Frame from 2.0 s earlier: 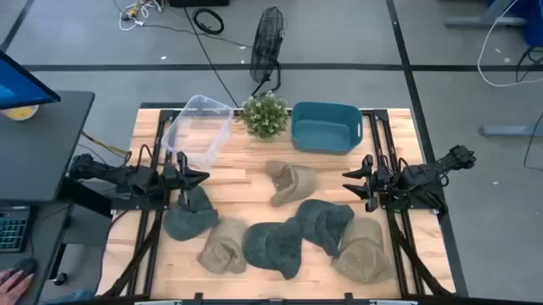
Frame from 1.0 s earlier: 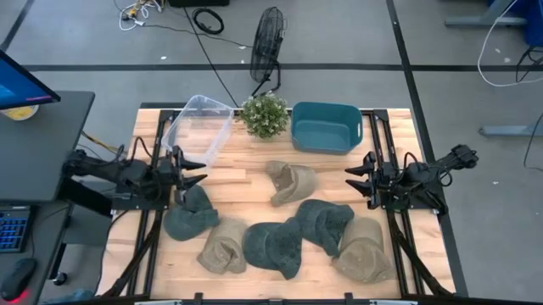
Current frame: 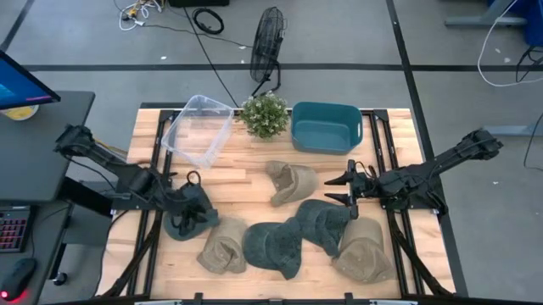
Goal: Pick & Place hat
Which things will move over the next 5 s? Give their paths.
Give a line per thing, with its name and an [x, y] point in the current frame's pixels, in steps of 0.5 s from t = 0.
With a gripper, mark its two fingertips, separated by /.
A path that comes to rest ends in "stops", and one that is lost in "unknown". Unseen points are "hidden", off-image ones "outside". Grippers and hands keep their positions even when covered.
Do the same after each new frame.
dark green cap: [190, 214] [190, 214] [189, 215] [188, 217] [187, 218] [185, 217] [184, 217] [192, 189] [195, 140] [196, 119] [194, 130]
robot's left gripper: [207, 213]/[207, 221] [199, 215]/[202, 223] [199, 215]/[201, 223] [197, 210]/[198, 218] [188, 215]/[190, 224] [195, 216]/[197, 229] [196, 221]/[196, 231] [204, 216]/[205, 217] [209, 146]/[209, 147] [211, 120]/[212, 120] [211, 135]/[212, 136]

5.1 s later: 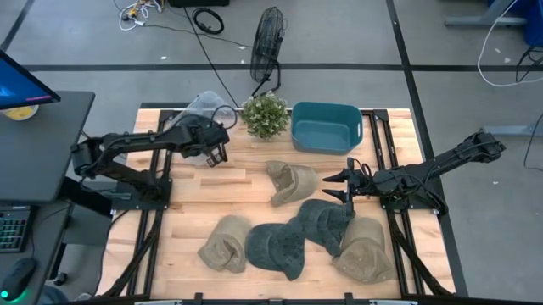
dark green cap: [193, 134] [200, 135] [204, 134] stops
dark green cap: [277, 248] [277, 248] [277, 248] [277, 248] [277, 248] [277, 248] [273, 248] [270, 248] [267, 241] [265, 233] [264, 228]
robot's left gripper: [209, 138]/[211, 140] [211, 128]/[216, 137] [211, 121]/[216, 131] [231, 126]/[235, 138] [248, 175]/[250, 186] [256, 198]/[257, 210] [256, 198]/[258, 209] [256, 199]/[258, 210] [262, 212]/[263, 222] [266, 214]/[268, 224] [267, 206]/[269, 215]
robot's right gripper: [322, 190]/[323, 180] [322, 190]/[323, 180] [322, 190]/[322, 180] [319, 190]/[320, 180] [306, 215]/[304, 204] [297, 233]/[293, 224] [294, 239]/[291, 231] [290, 233]/[290, 232] [276, 222]/[276, 222] [272, 213]/[271, 213] [266, 212]/[266, 212]

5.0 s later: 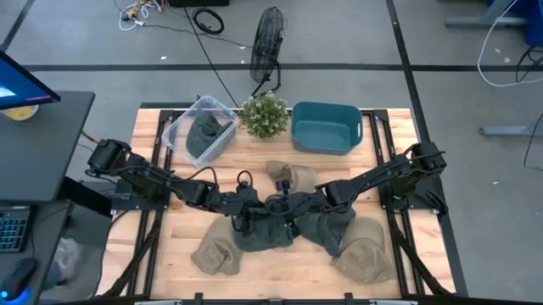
dark green cap: [264, 228] [260, 230] [255, 210] [237, 151] [190, 130] [196, 131] [203, 138] stops
robot's left gripper: [267, 206]/[269, 215] [267, 211]/[268, 212] [265, 199]/[265, 200] [237, 138]/[238, 138] [192, 102]/[193, 103] [199, 100]/[200, 100] [203, 124]/[204, 125] [203, 129]/[210, 132] [216, 112]/[223, 117] [238, 135]/[242, 144] [243, 164]/[245, 174]
robot's right gripper: [266, 212]/[266, 212] [266, 212]/[266, 210] [278, 220]/[277, 209] [298, 217]/[299, 206] [301, 230]/[301, 218] [304, 226]/[305, 213] [304, 226]/[305, 213] [304, 226]/[305, 213] [308, 223]/[312, 212] [317, 225]/[324, 217] [319, 223]/[328, 217]

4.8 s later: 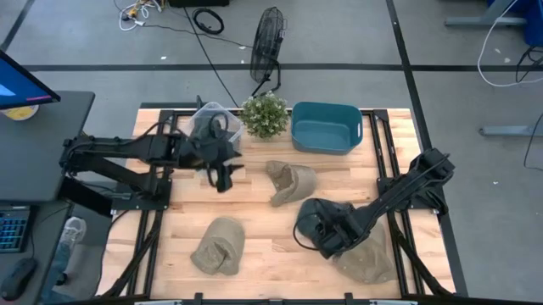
dark green cap: [326, 224] [318, 220] [306, 222] [291, 226] [285, 220] [282, 215] [279, 208] [265, 189] [232, 143] [210, 130] [203, 130]
robot's left gripper: [243, 155]/[245, 164] [243, 166]/[244, 176] [243, 167]/[244, 177] [263, 203]/[260, 214] [276, 210]/[270, 226] [271, 213]/[266, 226] [268, 217]/[267, 218] [256, 203]/[256, 203] [222, 154]/[222, 154] [197, 131]/[197, 132] [189, 147]/[188, 148]
robot's right gripper: [319, 225]/[328, 218] [315, 223]/[322, 216] [309, 230]/[309, 230] [299, 231]/[299, 231] [295, 225]/[295, 225] [291, 210]/[291, 210] [293, 216]/[291, 214] [296, 223]/[294, 211] stops

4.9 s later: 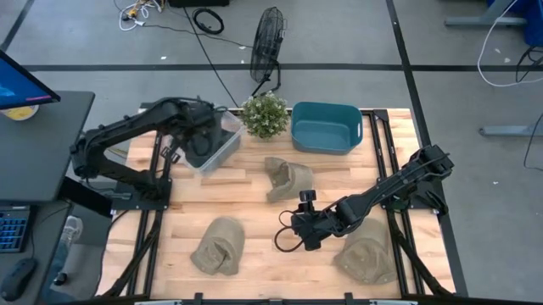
dark green cap: [203, 130] [205, 132] [204, 134] [209, 139] [206, 141] [204, 141] [204, 141] [206, 142] [209, 142] stops
robot's left gripper: [190, 142]/[190, 142] [192, 146]/[192, 146] [195, 148]/[194, 148] [197, 140]/[197, 145] [210, 127]/[212, 137] [206, 126]/[214, 130] [210, 131]/[212, 132] [219, 132]/[219, 132] [215, 150]/[215, 150] [220, 144]/[222, 151] [206, 136]/[207, 137]

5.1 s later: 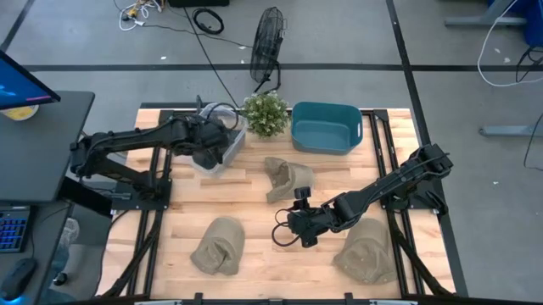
tan cap: [288, 179] [288, 179] [288, 179] [288, 179] [288, 179] [288, 179] [289, 179] [292, 179] [300, 174] [322, 134] [336, 120]
robot's left gripper: [206, 136]/[206, 137] [207, 147]/[207, 147] [211, 144]/[211, 144] [222, 133]/[222, 133] [242, 170]/[242, 170] [249, 192]/[250, 195] [249, 185]/[250, 191] stops
robot's right gripper: [290, 220]/[288, 210] [289, 220]/[288, 210] [289, 220]/[288, 210] [300, 216]/[299, 206] [303, 210]/[301, 200] [286, 196]/[283, 187] [291, 189]/[287, 177] [293, 187]/[292, 185] [291, 184]/[291, 184] [318, 133]/[318, 133] [332, 120]/[332, 120]

